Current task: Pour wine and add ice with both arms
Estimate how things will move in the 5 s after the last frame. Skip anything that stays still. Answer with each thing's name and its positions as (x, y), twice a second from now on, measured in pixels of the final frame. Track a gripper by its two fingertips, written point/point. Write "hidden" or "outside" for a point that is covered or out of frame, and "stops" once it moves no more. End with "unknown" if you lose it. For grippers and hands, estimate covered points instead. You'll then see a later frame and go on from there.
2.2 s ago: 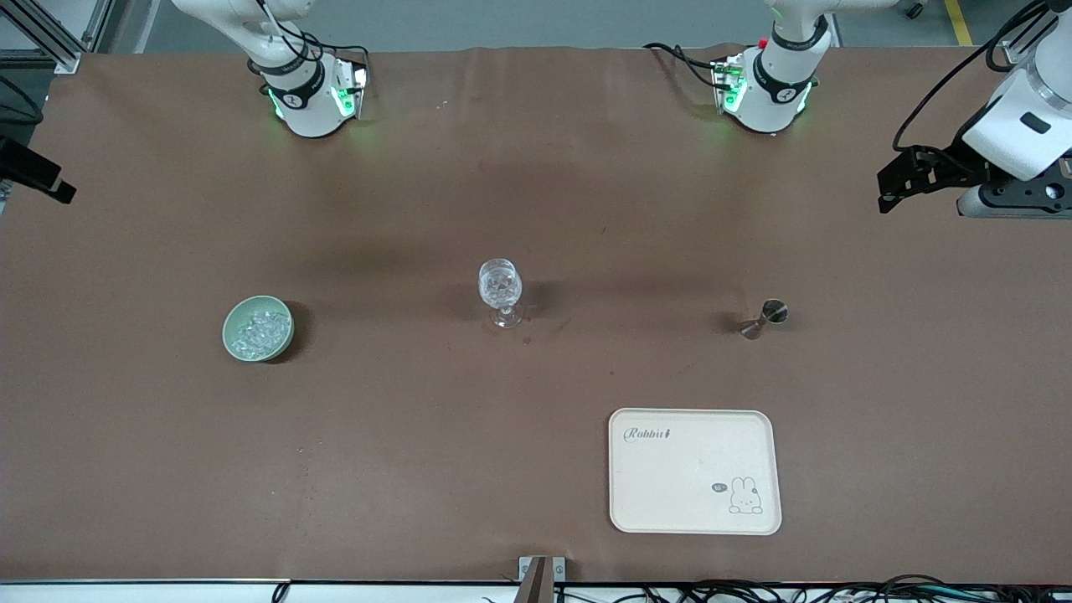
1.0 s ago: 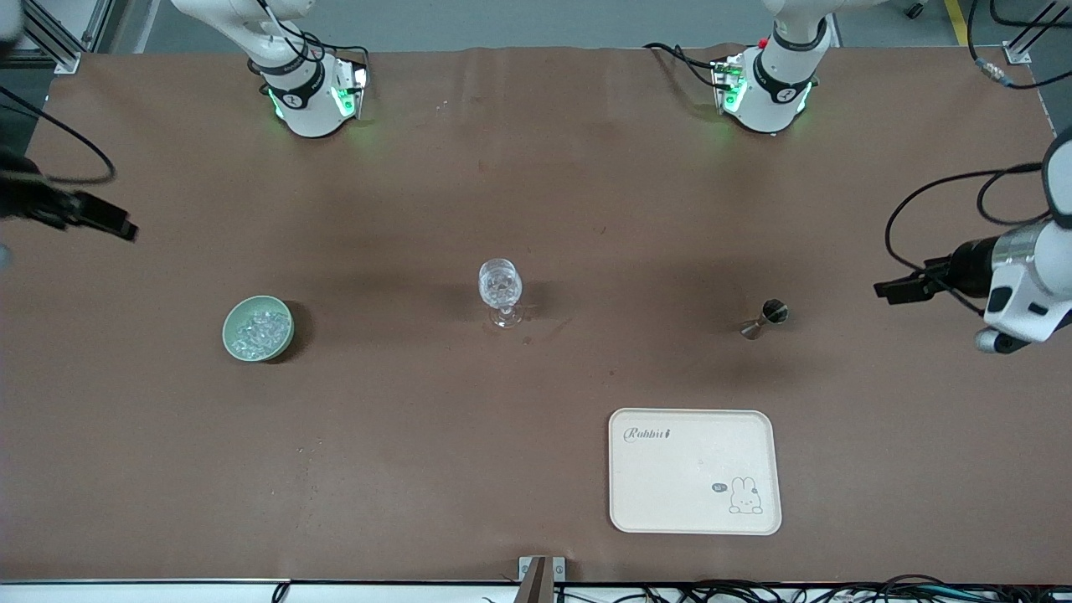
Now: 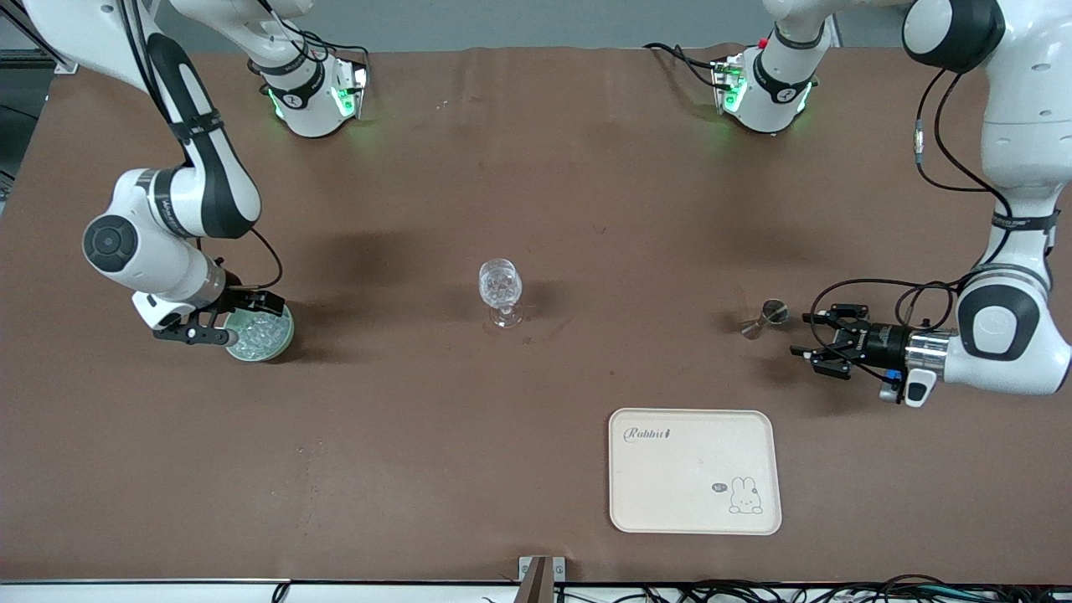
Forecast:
metal jigger: (764, 318) (764, 318) (764, 318) (764, 318) (764, 318) (764, 318) (761, 319) (752, 323) (709, 327) (628, 321) (553, 294)
clear ice cube: (263, 322) (263, 322) (263, 322) (263, 322) (261, 322) (211, 310) (140, 286) (84, 247) (48, 227) stops
robot's left gripper: (793, 348)/(804, 318) (771, 350)/(779, 322) (761, 345)/(768, 321) (758, 341)/(764, 319) (755, 331)/(762, 311) (755, 329)/(761, 313) (755, 329)/(759, 316) (751, 327)/(755, 319) (714, 337)/(718, 327) (623, 334)/(627, 324) (547, 303)/(551, 293)
robot's right gripper: (232, 307)/(276, 311) (243, 312)/(271, 314) (248, 314)/(275, 315) (252, 313)/(273, 314) (255, 314)/(267, 315) (221, 313)/(235, 315) (108, 261)/(125, 264) (47, 214)/(67, 217) stops

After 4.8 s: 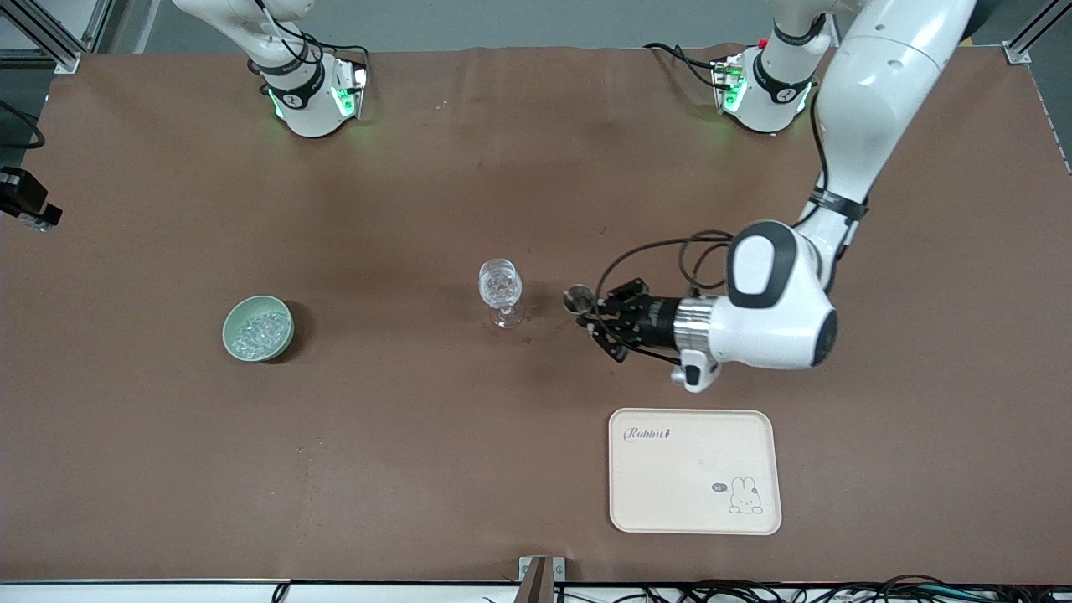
metal jigger: (580, 308) (524, 278) (523, 282) (528, 285) (531, 290) (532, 292) (526, 292) (528, 307) (640, 401) (727, 446) (741, 456)
clear ice cube: (44, 226) (47, 228) (47, 228) (47, 228) (47, 228) (47, 228) (47, 228) (74, 230) (223, 242) (414, 260) (488, 275)
robot's left gripper: (579, 321)/(583, 310) (535, 292)/(539, 282) (535, 294)/(538, 283) (534, 293)/(538, 283) (535, 297)/(540, 287) (531, 295)/(537, 286) (529, 293)/(534, 284) (541, 311)/(542, 299) (646, 406)/(643, 393) (728, 457)/(724, 445) (742, 465)/(737, 454)
robot's right gripper: (37, 215)/(57, 218) (41, 215)/(61, 218) (41, 215)/(61, 218) (41, 215)/(61, 218) (41, 215)/(61, 218) (41, 215)/(61, 218) (41, 215)/(61, 218) (47, 216)/(67, 218) (215, 231)/(234, 234) (404, 253)/(420, 257) (478, 262)/(493, 265)

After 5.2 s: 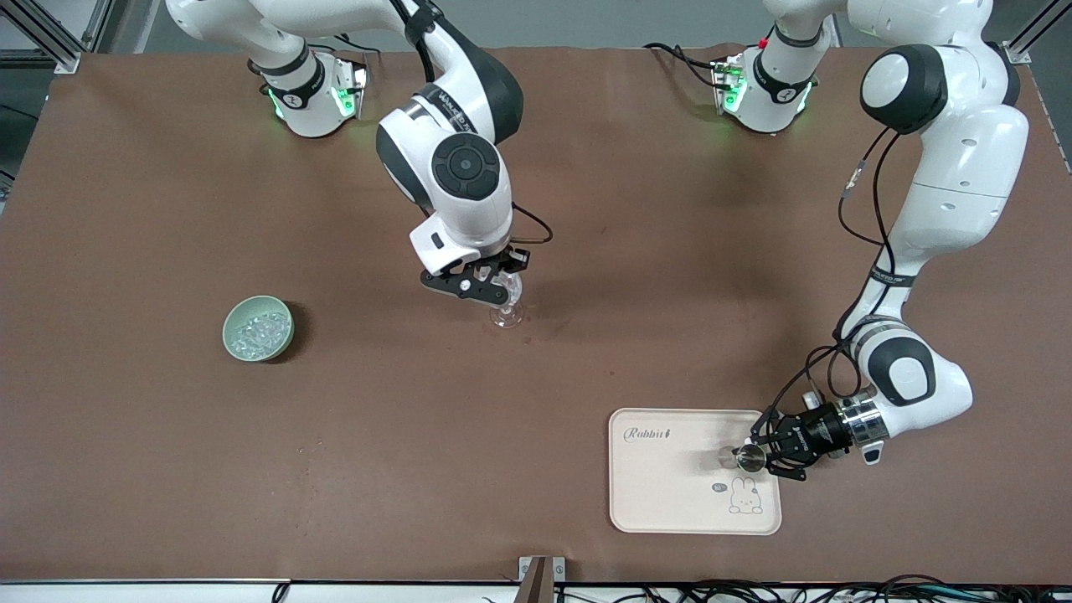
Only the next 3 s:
robot's left gripper: (740, 465)/(735, 454) (751, 471)/(742, 451) (814, 456)/(808, 409) (866, 406)/(892, 364) (903, 326)/(961, 307) (893, 239)/(962, 232) (875, 206)/(942, 202)
robot's right gripper: (481, 265)/(496, 269) (489, 261)/(504, 264) (492, 260)/(507, 263) (481, 257)/(518, 266) (358, 272)/(415, 293) (122, 254)/(188, 274) outside/(42, 224)

